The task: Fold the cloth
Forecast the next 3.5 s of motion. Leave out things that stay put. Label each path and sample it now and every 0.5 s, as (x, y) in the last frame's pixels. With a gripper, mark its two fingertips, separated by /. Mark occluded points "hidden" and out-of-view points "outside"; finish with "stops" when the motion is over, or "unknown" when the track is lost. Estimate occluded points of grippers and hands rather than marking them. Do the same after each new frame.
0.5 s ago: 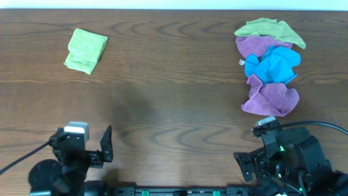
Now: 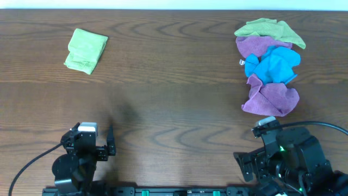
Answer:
robot's left gripper: (81, 124)/(110, 126) (85, 137)/(112, 136) (86, 143)/(113, 142) stops
robot's right gripper: (235, 155)/(265, 142) (235, 154)/(265, 142) (235, 154)/(265, 142) (235, 154)/(265, 142) (244, 115)/(278, 110) (240, 133)/(267, 133) stops

